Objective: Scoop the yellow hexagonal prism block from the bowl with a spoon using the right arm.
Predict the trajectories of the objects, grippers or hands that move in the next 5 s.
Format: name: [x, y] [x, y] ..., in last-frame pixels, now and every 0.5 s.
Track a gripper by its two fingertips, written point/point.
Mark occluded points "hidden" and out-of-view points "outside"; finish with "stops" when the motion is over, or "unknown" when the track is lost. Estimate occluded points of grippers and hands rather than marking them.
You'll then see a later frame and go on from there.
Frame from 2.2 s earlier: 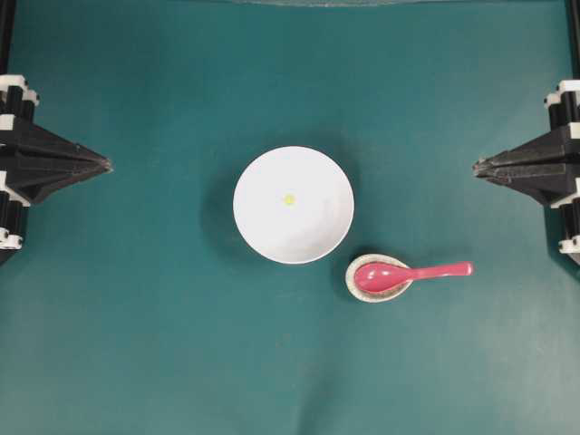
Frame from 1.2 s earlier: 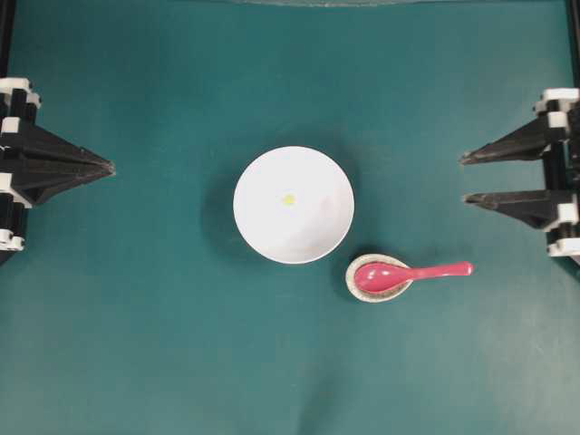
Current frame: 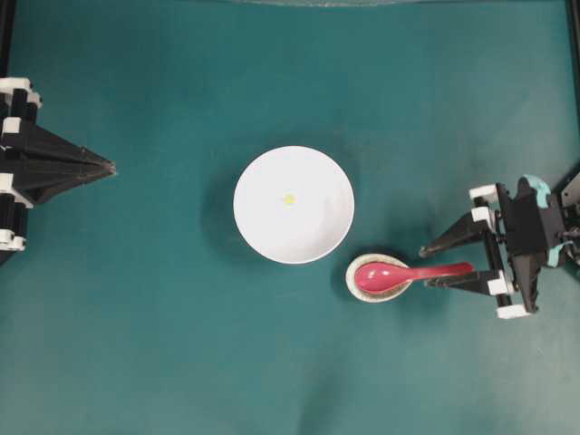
robot's right gripper: [437, 293]/[426, 242] [439, 295]/[428, 246] [440, 295]/[430, 246] [438, 294]/[428, 246] [439, 296]/[428, 248] [438, 294]/[429, 250] [437, 292]/[429, 248] [437, 292]/[428, 248] [436, 290]/[429, 251] stops

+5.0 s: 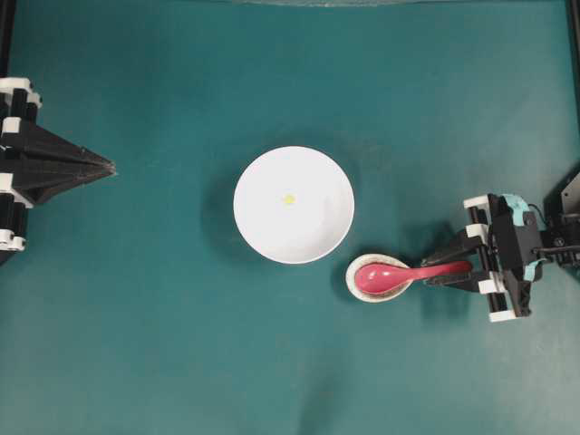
red spoon: [409, 275] [409, 275] [408, 275] [404, 278] [401, 260] [398, 227] [393, 205] [387, 192] [371, 189] [348, 196] [338, 198]
robot's right gripper: [436, 292]/[427, 253] [435, 292]/[426, 254] [434, 290]/[427, 255] [428, 291]/[422, 259] [429, 281]/[423, 249] [424, 245]/[419, 209] [419, 226]/[415, 190] [416, 202]/[416, 167] [396, 202]/[397, 168] [372, 207]/[372, 174] [363, 209]/[363, 178]

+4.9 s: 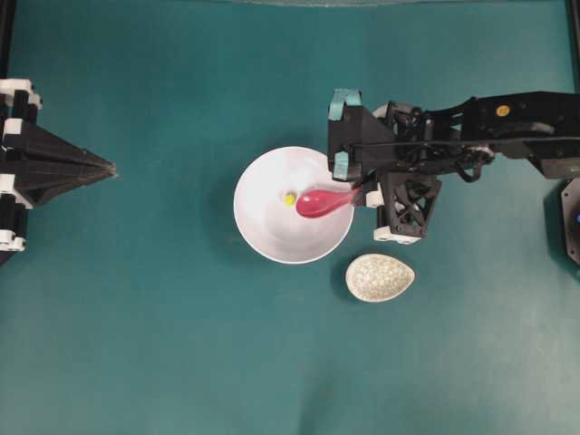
red spoon: [338, 198] [334, 194] [324, 192] [317, 193] [319, 191] [330, 194] [328, 201] [326, 208] [317, 208] [297, 206] [289, 205]
yellow hexagonal block: [289, 199] [288, 200] [282, 204] [277, 209] [276, 212] [276, 212] [276, 212] [276, 212] [276, 212] [261, 209] [253, 204]
robot's right gripper: [363, 209]/[364, 178] [362, 206]/[363, 175] [347, 203]/[348, 173] [339, 202]/[340, 171] [339, 199]/[341, 168] [361, 204]/[362, 172] [357, 211]/[358, 179] [353, 215]/[354, 184] [342, 217]/[344, 187] [321, 218]/[323, 188] [305, 215]/[307, 185]

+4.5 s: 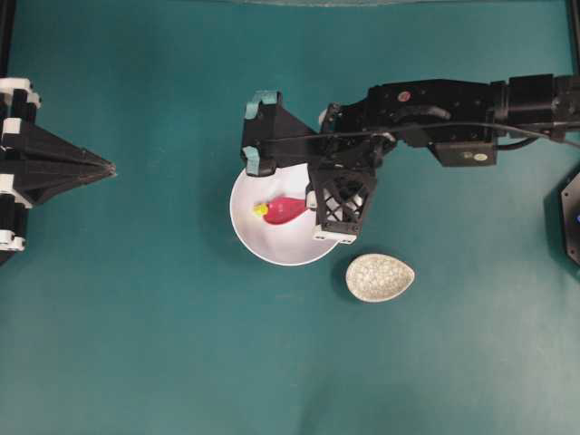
red spoon: [297, 206] [288, 205] [280, 204] [277, 204] [280, 201] [292, 197] [311, 194] [345, 204] [335, 204] [330, 212] [325, 218]
yellow hexagonal block: [261, 209] [253, 204] [246, 199] [243, 196] [278, 207] [295, 215] [288, 216] stops
robot's right gripper: [321, 218]/[323, 188] [305, 215]/[307, 185] [296, 213]/[299, 182] [297, 213]/[299, 182] [304, 213]/[308, 183] [299, 207]/[304, 177] [326, 202]/[330, 169] [370, 216]/[374, 184] [362, 218]/[368, 187] [357, 223]/[363, 192] [352, 230]/[358, 200]

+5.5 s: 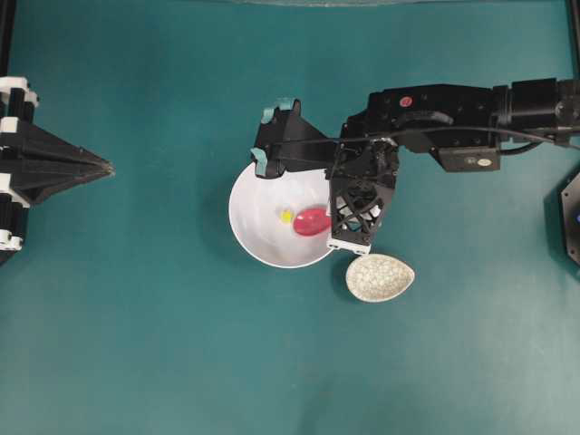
red spoon: [323, 219] [307, 216] [295, 201] [282, 202] [273, 199] [280, 195] [290, 193] [303, 193] [310, 189] [317, 186] [321, 184]
yellow hexagonal block: [286, 216] [277, 210] [265, 198] [251, 201] [244, 199] [251, 195] [261, 192] [275, 192] [280, 188] [285, 184] [288, 181]
robot's right gripper: [350, 231]/[356, 202] [334, 229]/[340, 200] [319, 215]/[326, 187] [303, 211]/[311, 182] [290, 206]/[298, 179] [298, 211]/[306, 184] [312, 206]/[321, 179] [328, 207]/[336, 179] [334, 201]/[343, 172] [348, 199]/[356, 169] [351, 200]/[359, 170]

